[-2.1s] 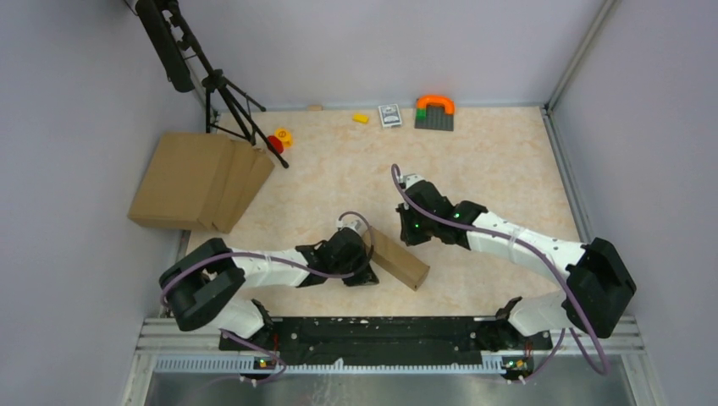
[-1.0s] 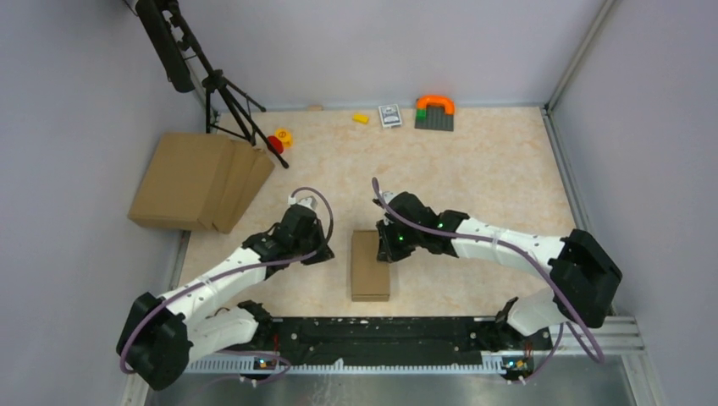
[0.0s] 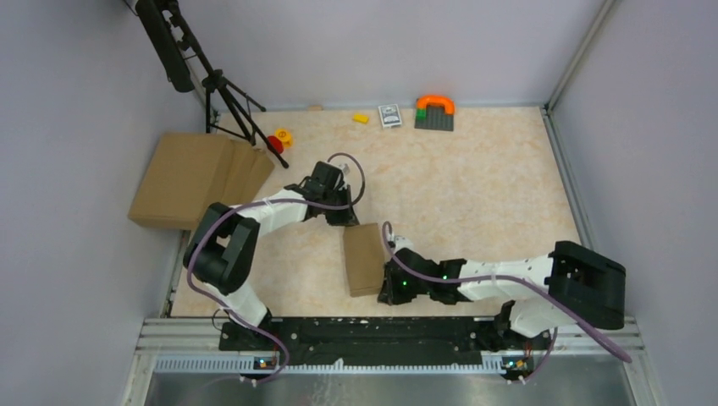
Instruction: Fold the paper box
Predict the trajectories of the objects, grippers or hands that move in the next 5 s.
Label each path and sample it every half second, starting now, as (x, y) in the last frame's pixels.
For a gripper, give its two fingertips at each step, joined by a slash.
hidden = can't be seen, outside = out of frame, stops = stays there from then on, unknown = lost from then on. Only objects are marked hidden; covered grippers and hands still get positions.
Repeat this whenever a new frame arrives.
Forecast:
brown cardboard box: (365, 259) (371, 257) (376, 255) (382, 254) (384, 248) (385, 242) (384, 249) (384, 251) (383, 250) (351, 224) (296, 183)
robot's left gripper: (358, 224)/(358, 224) (336, 247)/(336, 247) (333, 256)/(347, 250) (342, 271)/(360, 261) (351, 265)/(364, 256) (352, 246)/(361, 240) (344, 254)/(352, 250) (345, 255)/(352, 253) (352, 252)/(352, 252) (329, 230)/(329, 230) (264, 193)/(264, 193)
robot's right gripper: (379, 297)/(379, 297) (419, 248)/(420, 248) (408, 244)/(428, 246) (399, 252)/(420, 255) (400, 249)/(414, 253) (403, 244)/(414, 248) (410, 247)/(422, 250) (416, 245)/(420, 245) (418, 244)/(418, 244) (396, 210)/(396, 210) (328, 161)/(329, 161)

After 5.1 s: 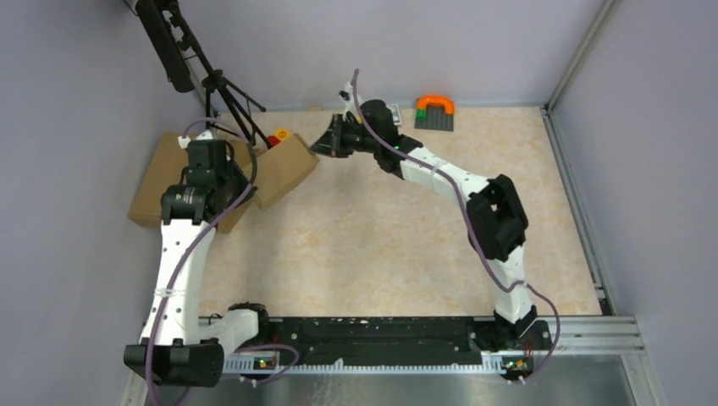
brown cardboard box: (280, 172) (239, 162) (215, 169) (190, 176) (174, 178) stops
robot's left gripper: (251, 191)/(251, 191) (219, 193)/(219, 193) (168, 200)/(168, 200) (160, 198)/(160, 198) (152, 201)/(154, 185) (218, 195)/(230, 172) (263, 213)/(286, 199) (258, 206)/(288, 203) (248, 205)/(276, 200) (246, 198)/(274, 193) (244, 198)/(272, 192)
robot's right gripper: (308, 151)/(309, 151) (267, 139)/(267, 139) (229, 149)/(244, 146) (295, 157)/(310, 154) (333, 179)/(348, 169) (398, 187)/(424, 176) (469, 197)/(502, 204) (482, 202)/(513, 208) (493, 198)/(527, 206) (488, 191)/(521, 198) (487, 191)/(520, 197)

